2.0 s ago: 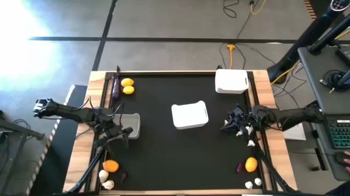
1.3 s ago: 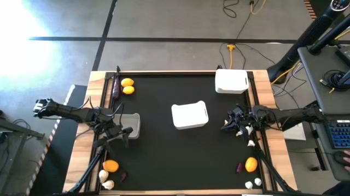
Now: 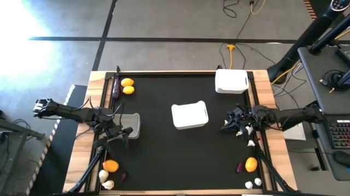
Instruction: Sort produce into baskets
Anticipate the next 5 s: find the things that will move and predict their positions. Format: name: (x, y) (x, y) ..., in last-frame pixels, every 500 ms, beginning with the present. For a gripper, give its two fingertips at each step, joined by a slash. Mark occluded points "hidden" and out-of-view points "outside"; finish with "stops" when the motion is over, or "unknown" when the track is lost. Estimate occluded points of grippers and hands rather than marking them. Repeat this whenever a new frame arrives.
right gripper: (220, 130)/(243, 140) (221, 130)/(242, 140) (221, 130)/(242, 140) (221, 130)/(241, 139) (224, 123)/(239, 139) (225, 119)/(235, 133) (228, 122)/(232, 130) (229, 124)/(231, 131) (224, 122)/(226, 129) (215, 119)/(217, 127) (206, 116)/(208, 123)

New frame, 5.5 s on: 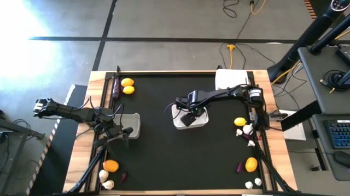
small white garlic bulb: (239, 132) hidden hidden hidden hidden hidden hidden hidden (197, 117) stops
right gripper: (197, 113)/(199, 120) (213, 118)/(216, 127) (230, 124)/(234, 134) (236, 127)/(240, 137) (237, 128)/(240, 136) (233, 129)/(236, 135) (215, 125)/(217, 131) (203, 110)/(205, 117) (198, 111)/(199, 120) (201, 112)/(203, 122) (224, 124)/(228, 134)

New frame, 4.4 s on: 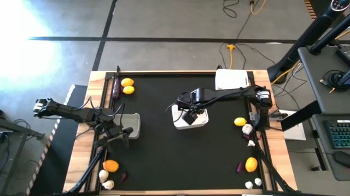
large white garlic bulb: (247, 129) (247, 129) (247, 129) (247, 131) (248, 133) (230, 131) (212, 126) (200, 116) (200, 115) stops
small purple eggplant: (246, 136) (246, 136) (246, 136) (246, 138) (246, 141) (246, 142) (246, 143) (246, 143) hidden hidden hidden
right gripper: (196, 109)/(197, 119) (220, 124)/(223, 133) (242, 125)/(246, 136) (243, 126)/(247, 137) (245, 128)/(248, 138) (228, 127)/(231, 136) (210, 122)/(213, 131) (199, 111)/(201, 120) (210, 131)/(214, 140) (221, 152)/(227, 159) (232, 172)/(241, 179)

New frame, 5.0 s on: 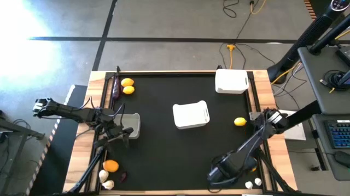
small white garlic bulb: (249, 185) (249, 185) (249, 185) hidden hidden hidden hidden hidden hidden (190, 115) (190, 115)
right gripper: (232, 172)/(241, 179) (240, 177)/(249, 184) (245, 181)/(253, 187) (244, 182)/(251, 187) (223, 170)/(229, 175) (196, 137)/(199, 142) (190, 113)/(191, 120) (188, 110)/(190, 119) (195, 124)/(198, 133) (209, 143)/(214, 152) (234, 167)/(241, 174)

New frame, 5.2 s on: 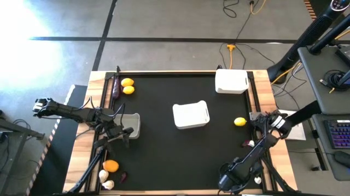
small white garlic bulb: (258, 180) (258, 180) (253, 181) (235, 184) hidden hidden hidden (191, 112) stops
right gripper: (243, 176)/(251, 183) (253, 175)/(260, 183) (250, 178)/(255, 185) (224, 173)/(229, 179) (190, 135)/(193, 141) (190, 110)/(192, 117) (189, 107)/(191, 116) (187, 100)/(189, 110) (191, 100)/(192, 109) (208, 127)/(211, 136) (224, 154)/(230, 162)

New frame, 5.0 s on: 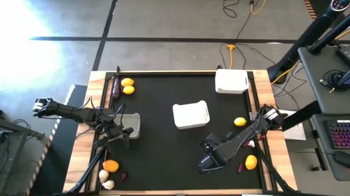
right gripper: (224, 154)/(230, 162) (220, 144)/(226, 153) (217, 134)/(221, 143) (222, 130)/(226, 139) (238, 135)/(243, 144) (245, 140)/(251, 149) (248, 140)/(253, 148) (244, 142)/(249, 149) (235, 144)/(239, 150) (226, 145)/(229, 151) (220, 146)/(224, 152)

